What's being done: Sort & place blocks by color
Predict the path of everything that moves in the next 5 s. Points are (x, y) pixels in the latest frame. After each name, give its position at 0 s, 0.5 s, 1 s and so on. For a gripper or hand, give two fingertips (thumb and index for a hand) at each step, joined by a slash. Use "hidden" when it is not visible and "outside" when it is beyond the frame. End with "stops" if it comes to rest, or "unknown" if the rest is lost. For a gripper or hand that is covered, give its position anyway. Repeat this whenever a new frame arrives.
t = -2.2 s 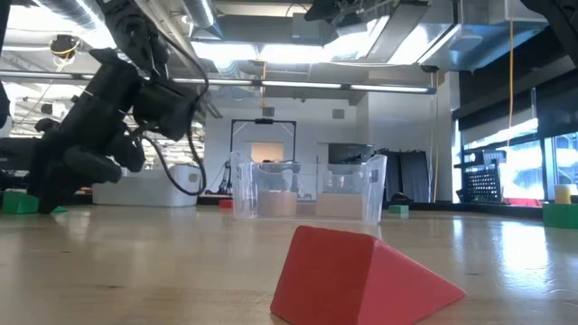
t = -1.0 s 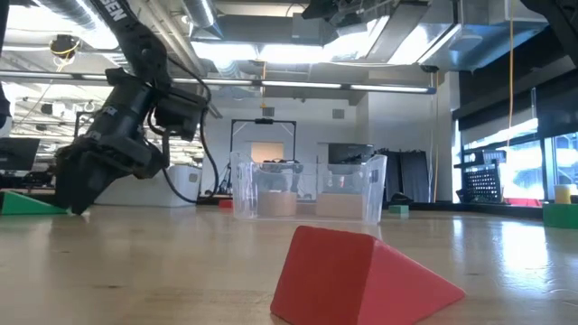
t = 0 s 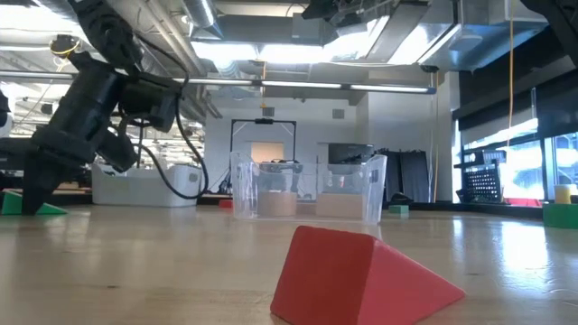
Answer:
green wedge block: (27, 204) (27, 204) (35, 185) (60, 107) hidden hidden hidden hidden hidden hidden hidden
robot's left gripper: (29, 210)/(27, 215) (33, 212)/(29, 217) (45, 203)/(43, 204) (64, 92)/(54, 80) outside outside outside outside outside outside outside
robot's right gripper: (312, 2)/(303, 16) (312, 2)/(303, 16) (312, 2)/(303, 16) (312, 1)/(302, 16) outside outside stops

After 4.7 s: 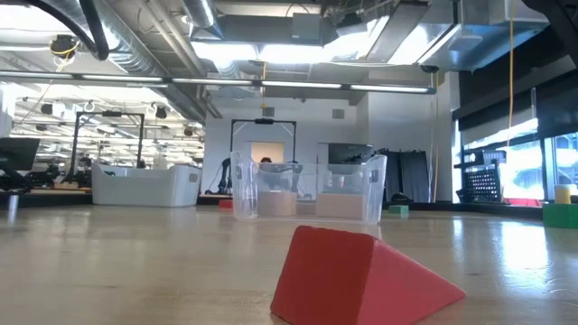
human hand: outside outside outside outside outside outside outside outside outside (553, 14)/(447, 38) (542, 46)/(367, 34)
robot's left gripper: outside outside (93, 66)/(96, 58) (136, 80)/(144, 80) (148, 90)/(155, 93) (162, 93)/(172, 93) stops
robot's right gripper: outside outside outside/(314, 10) (297, 53)/(309, 67) (285, 127)/(303, 133) (289, 187)/(308, 191) (284, 199)/(303, 204) (281, 194)/(299, 202) (277, 187)/(289, 197) (281, 193)/(276, 195) (290, 197)/(275, 194)

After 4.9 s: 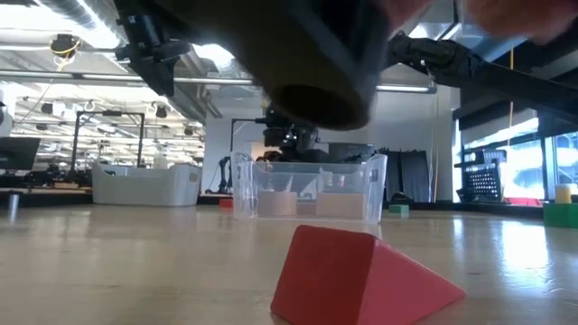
human hand: (542, 34)/(375, 27) (540, 95)/(334, 63) (571, 113)/(406, 113) outside outside (564, 22)/(474, 23) outside (567, 41)/(492, 18) (570, 86)/(503, 65) (551, 122)/(513, 113) (543, 130)/(510, 125)
robot's right gripper: (290, 198)/(277, 195) (299, 202)/(280, 198) (304, 209)/(287, 206) (346, 200)/(328, 207) (328, 196)/(310, 197) (323, 202)/(304, 201) (321, 201)/(302, 199) (323, 203)/(303, 202) (324, 206)/(304, 205) (317, 209)/(302, 210) (311, 208)/(297, 210)

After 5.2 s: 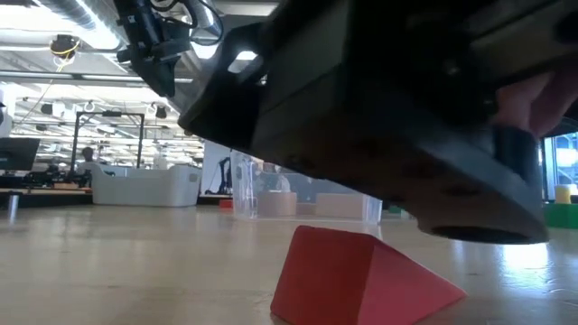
long plain wooden block: (306, 209) (306, 209) (309, 189) (309, 142) (307, 170) (305, 198) (304, 204) stops
robot's left gripper: (165, 95)/(173, 95) (165, 95)/(173, 95) (165, 95)/(173, 95) (165, 95)/(173, 96) (165, 95)/(172, 96) (165, 95)/(172, 96) (168, 95)/(175, 95) (201, 118)/(211, 115) (221, 175)/(232, 173) (219, 181)/(230, 180) (219, 181)/(230, 180)
robot's right gripper: (310, 210)/(297, 210) (309, 210)/(301, 210) (305, 183)/(298, 182) (308, 141)/(299, 145) (292, 147)/(281, 152) (294, 177)/(277, 183) (285, 144)/(271, 151) (283, 64)/(271, 77) (298, 51)/(287, 64) (301, 62)/(292, 73) (290, 58)/(281, 68)

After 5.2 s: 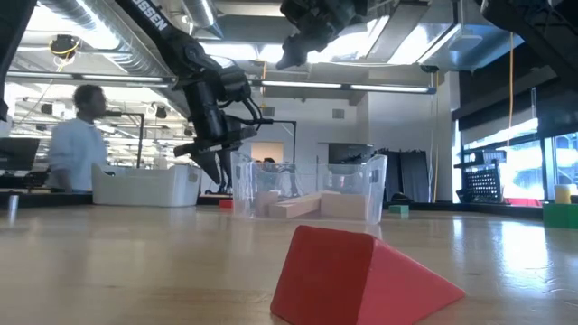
robot's left gripper: (220, 182)/(232, 179) (232, 182)/(244, 177) (226, 183)/(244, 180) (224, 185)/(240, 186) (227, 195)/(243, 198) (222, 204)/(238, 208) (218, 208)/(233, 210) (216, 208)/(230, 211) (224, 195)/(235, 198) (224, 206)/(236, 208) (222, 207)/(232, 209)

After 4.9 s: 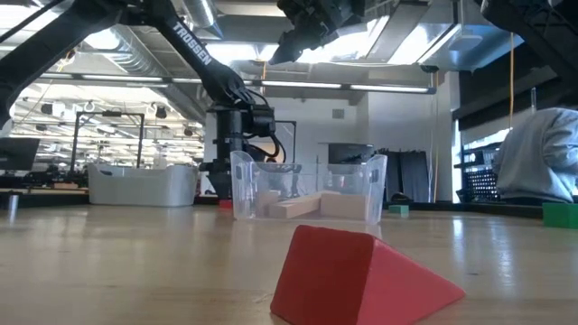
flat red block: (231, 204) (233, 204) (239, 191) (220, 162) (201, 133) (181, 128) (158, 160) (154, 174) hidden hidden hidden
robot's left gripper: (221, 207)/(232, 209) (224, 207)/(231, 209) (232, 195)/(238, 196) (234, 159)/(238, 159) (212, 142)/(215, 142) (163, 112)/(167, 112) (151, 159)/(157, 160) (149, 164)/(156, 168) (153, 162)/(161, 165) (163, 132)/(172, 133) (162, 119)/(172, 119)
robot's right gripper: (278, 54)/(270, 61) (278, 54)/(270, 61) (278, 54)/(270, 61) (278, 54)/(270, 61) (286, 56)/(279, 66) (303, 68)/(301, 78) (302, 68)/(300, 78) (302, 68)/(300, 78) (296, 65)/(295, 74) (330, 95)/(337, 101) (368, 138)/(385, 137)

